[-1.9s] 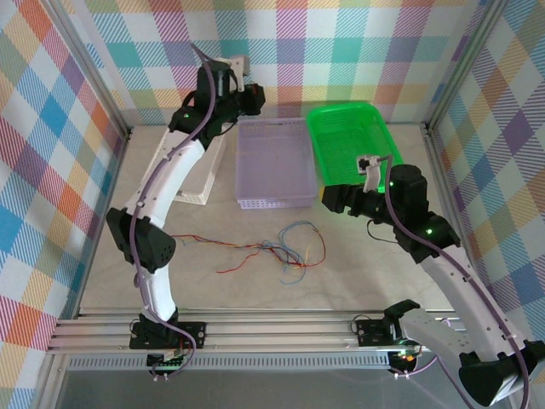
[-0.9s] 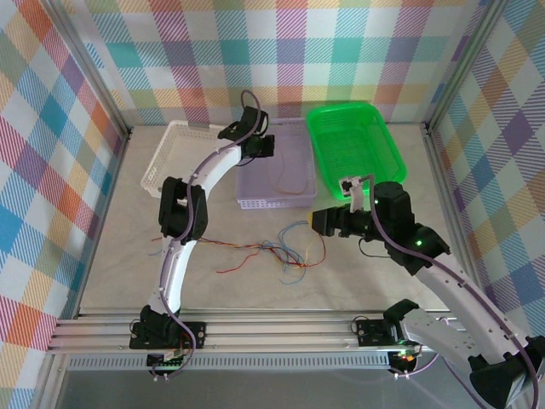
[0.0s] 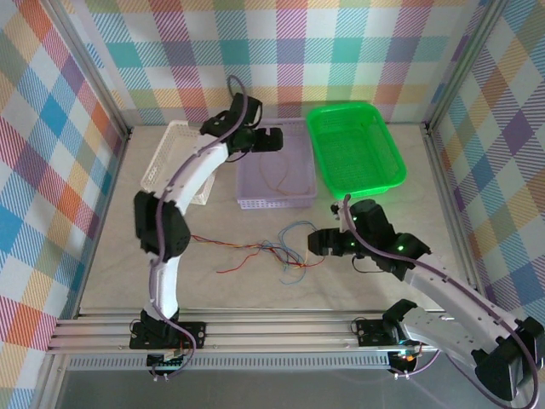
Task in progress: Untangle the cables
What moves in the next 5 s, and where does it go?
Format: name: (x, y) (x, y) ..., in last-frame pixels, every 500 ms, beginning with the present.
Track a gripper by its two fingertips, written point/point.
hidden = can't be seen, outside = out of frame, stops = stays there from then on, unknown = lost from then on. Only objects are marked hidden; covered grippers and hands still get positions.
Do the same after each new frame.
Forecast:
red cable: (260, 255) (260, 255) (260, 255) (264, 247) (272, 239) (279, 240) (285, 242) (293, 251) (299, 260) (300, 270) (293, 272)
red cable: (232, 245) (232, 245) (232, 245) (241, 242) (246, 236) (248, 237) (249, 239) (251, 239) (254, 242) stops
red cable: (277, 251) (277, 251) (277, 251) (277, 242) (277, 236) (276, 236) (274, 239) (274, 240) (274, 246) (275, 251) (268, 253)
yellow cable: (260, 250) (260, 250) (260, 250) (264, 243) (268, 237) (269, 238) (271, 239) (271, 240) (273, 245) (275, 250) (274, 253)
blue cable: (226, 246) (226, 246) (226, 246) (237, 244) (242, 240) (243, 240) (244, 240) (247, 241) (250, 243) stops
blue cable: (291, 259) (291, 259) (291, 259) (291, 259) (293, 251) (295, 252) (296, 255) (299, 261) (301, 268) (300, 274) (295, 274)
robot's left gripper: (246, 143)/(275, 141) (234, 201)/(263, 196) (231, 241)/(259, 235) (235, 248)/(255, 244) (236, 247)/(237, 247) (236, 240)/(255, 234) (234, 241)/(256, 233) (241, 243)/(262, 232) (250, 238)/(261, 229) (258, 237)/(259, 236) (245, 235)/(245, 235)
robot's right gripper: (308, 241)/(325, 238) (298, 255)/(314, 252) (300, 244)/(301, 244) (302, 224)/(303, 224) (307, 218)/(307, 218) (308, 221)/(309, 221) (302, 223)/(303, 223) (297, 233)/(297, 233) (292, 239)/(292, 239) (289, 238)/(290, 237) (327, 211)/(328, 211)

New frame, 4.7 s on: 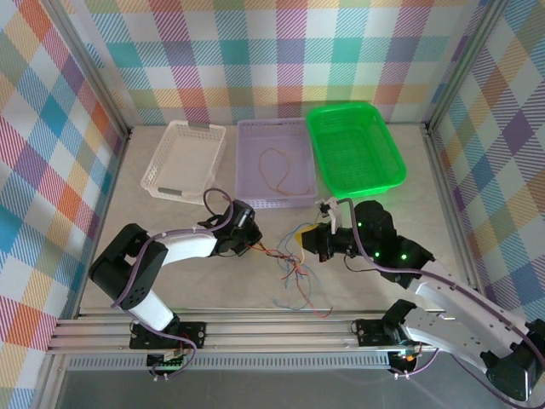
red cable: (297, 276) (290, 269) (282, 261) (281, 262) (285, 270) (288, 277) (290, 279) (290, 279) (292, 276) (316, 227) (345, 196)
red cable: (257, 245) (252, 244) (247, 242) (247, 241) (251, 242) (255, 243) (257, 243) (257, 243) (257, 241) (249, 240) (243, 241)
red cable: (273, 254) (265, 252) (257, 250) (257, 250) (262, 251) (268, 253) (270, 253) (270, 253) (271, 253) (261, 245) (256, 245)
yellow cable: (277, 253) (272, 253) (267, 254) (268, 259) (274, 266) (280, 274) (282, 277) (282, 277) (282, 276) (279, 253) (274, 253)
blue cable: (253, 246) (247, 244) (241, 243) (240, 241) (244, 240) (247, 239) (249, 239) (249, 239) (249, 239) (241, 240) (236, 242)
blue cable: (296, 280) (294, 269) (292, 258) (291, 257) (290, 261) (290, 266) (290, 268) (290, 268) (288, 266) (307, 255) (315, 246)
robot's left gripper: (257, 237)/(257, 237) (241, 231)/(241, 231) (230, 227)/(230, 227) (225, 226)/(225, 226) (232, 219)/(232, 219) (235, 220)/(236, 220) (236, 218)/(236, 218) (235, 218)/(236, 217) (234, 216)/(234, 216) (222, 220)/(222, 220) (210, 228)/(210, 228)
robot's right gripper: (296, 235)/(296, 235) (339, 207)/(340, 206) (338, 203)/(340, 203) (297, 221)/(307, 211) (254, 240)/(264, 229) (241, 231)/(251, 220) (240, 231)/(245, 224) (242, 229)/(243, 229) (259, 220)/(259, 219) (331, 169)/(332, 169) (377, 138)/(378, 138)

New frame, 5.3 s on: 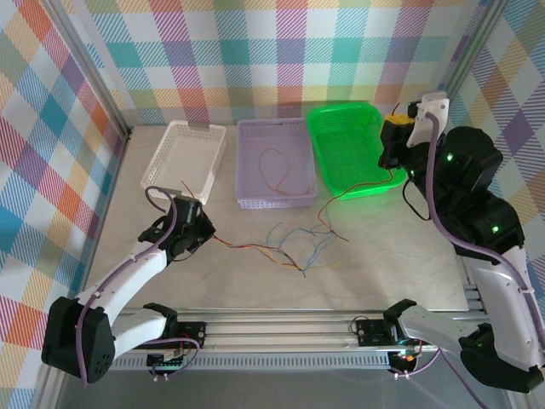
red cable: (361, 184) (372, 167) (368, 159) (361, 153) (352, 153) (346, 158) (344, 161) (349, 162) (365, 162) (393, 160) (370, 144)
red cable: (241, 243) (240, 243) (240, 243) (244, 241) (248, 238) (251, 240) stops
blue cable: (283, 246) (285, 251) (286, 254) (289, 249) (292, 239) (293, 239) (294, 239) (293, 238) (287, 235) (272, 231) (259, 225)
blue cable: (317, 242) (330, 240) (333, 239) (322, 236) (311, 240) (310, 247) (310, 250) (310, 250) (314, 255) (327, 267) (328, 266)
robot's left gripper: (208, 229)/(208, 229) (205, 228)/(205, 227) (206, 226)/(206, 226) (214, 220)/(218, 216) (242, 204)/(256, 196) (284, 210)/(299, 214) (293, 219)/(308, 229) (300, 225)/(304, 228) (294, 232)/(294, 232) (262, 223)/(262, 223) (250, 216)/(250, 216)
robot's right gripper: (389, 116)/(389, 116) (423, 88)/(424, 88) (423, 85)/(423, 85) (417, 89)/(417, 89) (396, 90)/(396, 90) (386, 93)/(386, 93) (382, 94)/(382, 94) (387, 93)/(387, 94) (423, 100)/(423, 100) (460, 108)/(460, 108) (416, 86)/(416, 86)

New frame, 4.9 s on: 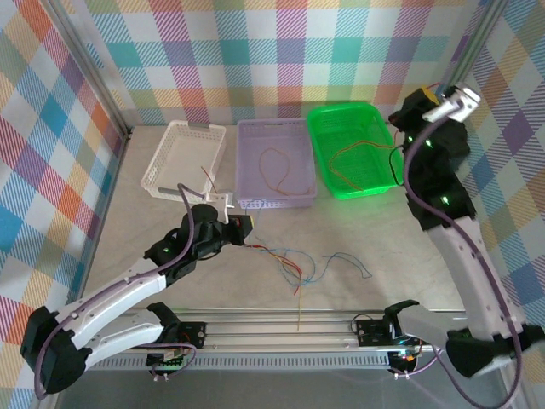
red cable: (371, 145) (359, 142) (355, 152) (357, 162) stops
blue cable: (260, 226) (252, 219) (248, 213) (246, 209) (242, 200) (238, 189) (234, 179) (219, 164) (200, 148) (189, 146) (188, 163)
robot's left gripper: (251, 218)/(251, 218) (246, 213)/(246, 213) (241, 208)/(241, 208) (241, 208)/(241, 208) (238, 209)/(238, 209) (234, 211)/(234, 211) (230, 186)/(230, 186) (189, 130)/(189, 130) (154, 101)/(154, 101) (164, 122)/(164, 122) (176, 152)/(176, 152)
robot's right gripper: (423, 88)/(424, 89) (401, 79)/(401, 79) (381, 99)/(382, 99) (362, 129)/(362, 129) (349, 139)/(354, 141) (346, 136)/(362, 141) (326, 136)/(346, 139) (309, 194)/(328, 186) (309, 214)/(328, 203) (316, 232)/(334, 216) (312, 236)/(330, 222)

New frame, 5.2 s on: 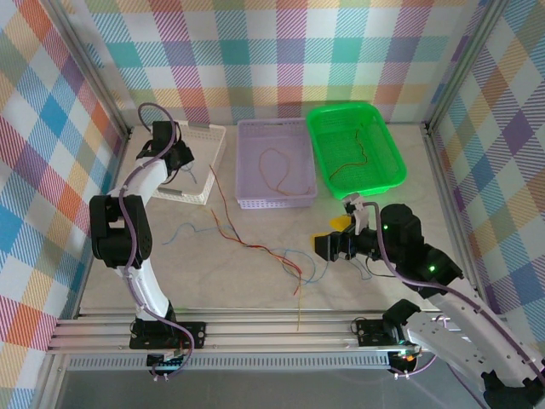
red cable: (253, 239) (253, 239) (253, 239) (253, 239) (253, 239) (255, 238) (274, 219) (251, 257) (253, 255) (252, 252) (249, 241)
red cable: (260, 248) (260, 248) (260, 248) (260, 248) (260, 248) (261, 246) (273, 222) (261, 248) (260, 248) (261, 245) (260, 227)
yellow cable: (278, 262) (278, 262) (278, 262) (278, 262) (278, 262) (279, 259) (285, 218) (264, 246) (262, 245) (264, 240) (266, 221)
blue cable: (237, 238) (237, 238) (237, 238) (237, 238) (237, 238) (240, 236) (264, 220) (264, 235) (261, 236) (257, 234) (246, 223)
blue cable: (328, 266) (328, 266) (328, 266) (328, 266) (328, 266) (329, 265) (388, 268) (399, 269) (399, 269) (400, 269) (403, 266)
robot's left gripper: (177, 156)/(182, 154) (173, 161)/(187, 152) (159, 160)/(178, 142) (163, 197)/(184, 175) (166, 213)/(187, 192) (177, 222)/(197, 201) (207, 222)/(227, 207) (242, 207)/(256, 200) (265, 219)/(280, 219) (278, 212)/(278, 212) (275, 187)/(275, 187)
robot's right gripper: (310, 237)/(328, 223) (300, 241)/(320, 230) (292, 246)/(314, 237) (294, 253)/(311, 246) (302, 258)/(312, 255) (307, 234)/(307, 234) (293, 184)/(294, 184) (276, 191)/(277, 190) (268, 196)/(268, 196) (268, 202)/(269, 202) (280, 234)/(292, 225)

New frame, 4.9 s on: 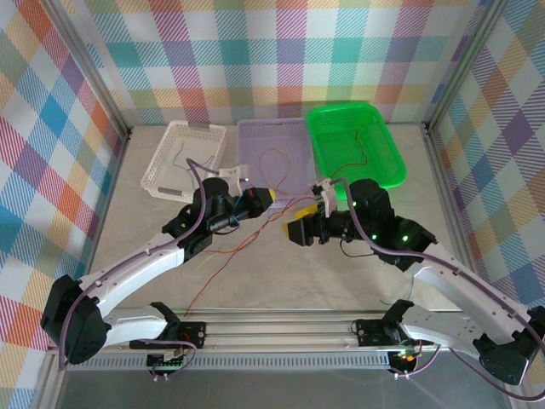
red cable: (246, 244) (259, 228) (259, 219) (260, 209) (269, 228) (300, 233) (316, 225) (320, 218) (321, 212) stops
red cable: (258, 231) (270, 210) (267, 203) (263, 195) (253, 195) (255, 221) stops
yellow cable: (263, 226) (278, 203) (273, 194) (268, 185) (254, 199) (260, 227) stops
blue cable: (245, 225) (247, 216) (241, 210) (236, 203) (206, 174) (185, 163) (174, 161) (171, 151) (158, 133) (164, 130) (162, 109)
robot's left gripper: (274, 194)/(274, 194) (275, 176)/(275, 176) (272, 164)/(272, 163) (261, 155)/(261, 155) (215, 125)/(215, 125) (185, 122)/(186, 122) (159, 119)/(160, 119) (159, 112)/(159, 112) (143, 86)/(143, 86) (150, 85)/(150, 85) (140, 61)/(140, 60)
robot's right gripper: (283, 226)/(295, 216) (264, 245)/(276, 236) (250, 248)/(262, 237) (247, 241)/(248, 240) (265, 242)/(265, 242) (311, 226)/(311, 226) (325, 230)/(325, 230) (324, 218)/(324, 218) (325, 209)/(325, 209) (323, 209)/(323, 209) (317, 207)/(317, 207)

